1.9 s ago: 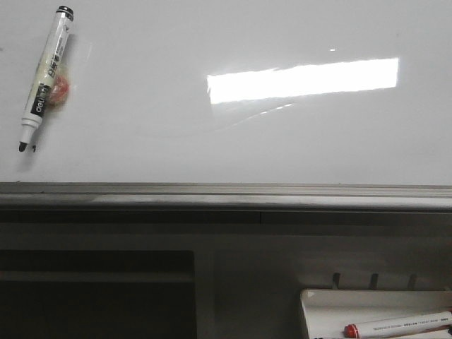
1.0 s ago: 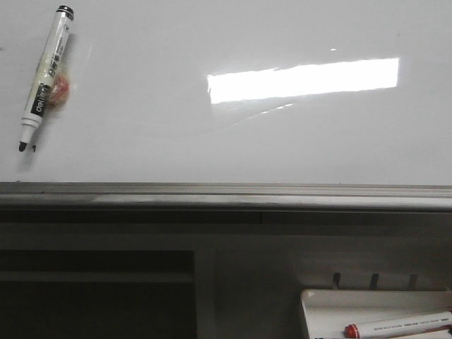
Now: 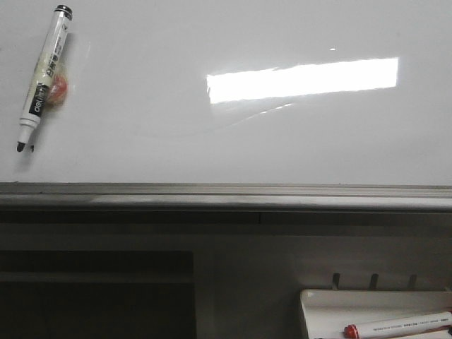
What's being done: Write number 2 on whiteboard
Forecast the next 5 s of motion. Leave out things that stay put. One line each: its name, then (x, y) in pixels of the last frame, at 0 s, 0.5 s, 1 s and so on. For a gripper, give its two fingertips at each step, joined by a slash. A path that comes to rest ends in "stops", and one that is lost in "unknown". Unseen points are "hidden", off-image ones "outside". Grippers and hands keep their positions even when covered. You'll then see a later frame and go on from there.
black whiteboard marker with taped red magnet: (46, 78) (46, 78) (46, 78) (46, 78) (46, 78) (51, 78) (85, 54) (108, 65) (109, 84) (105, 84) (103, 79)
left gripper: outside outside outside (62, 110)/(11, 88) (71, 121)/(23, 96) (67, 127)/(36, 105) (78, 118)/(55, 94) (79, 144)/(56, 106) (71, 166)/(50, 121) (70, 168)/(47, 123) outside
right gripper: outside outside outside outside outside outside outside (222, 72)/(272, 74) (143, 44)/(217, 50) (110, 33)/(164, 40) (120, 35)/(153, 40)

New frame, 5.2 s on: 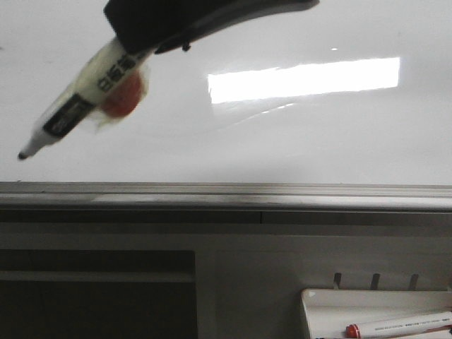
black whiteboard marker with taped red magnet: (102, 76) (130, 10) (130, 11) (150, 17) (186, 22) (195, 11) (199, 7) (233, 6) (256, 16) (218, 80) (302, 80)
right gripper: (119, 32)/(152, 38) outside outside (182, 0)/(210, 0) (203, 0)/(229, 1) outside outside outside outside (230, 61)/(251, 63) (321, 62)/(342, 63)

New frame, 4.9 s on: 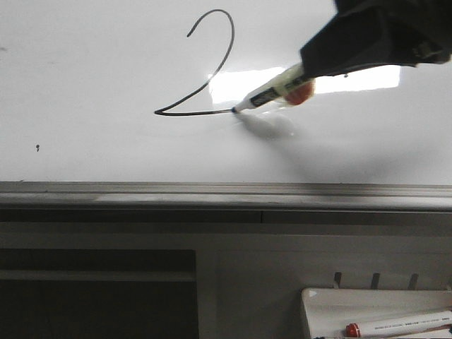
black whiteboard marker with taped red magnet: (286, 82) (298, 85) (211, 108) (153, 85) (134, 86) (131, 91) (138, 93) (148, 94) (148, 88) (65, 60) (54, 59)
left gripper: outside outside outside (73, 165)/(58, 89) (114, 158)/(97, 96) (140, 162)/(109, 105) (150, 166)/(117, 112) (150, 152)/(125, 113) (148, 145)/(124, 111) (77, 107)/(48, 79) (70, 100)/(42, 74)
right gripper: (304, 64)/(325, 65) (319, 63)/(341, 64) (228, 76)/(256, 74) (164, 41)/(199, 44) (142, 41)/(179, 44) (138, 47)/(176, 48) (145, 51)/(182, 50) (154, 51)/(189, 50) (111, 41)/(207, 32) outside outside

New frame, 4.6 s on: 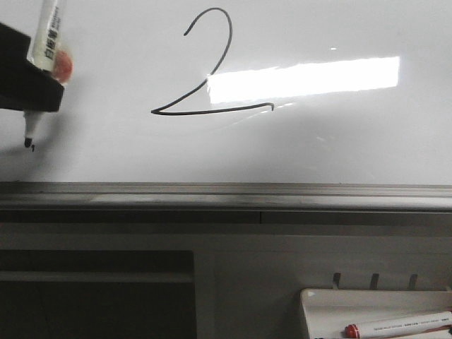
black whiteboard marker with taped red magnet: (44, 54) (57, 60) (69, 67) (81, 72) (91, 75) stops
left gripper: (59, 97)/(30, 71) (73, 100)/(45, 75) (87, 103)/(60, 79) (94, 96)/(66, 77) (93, 75)/(58, 67) outside outside outside outside outside outside

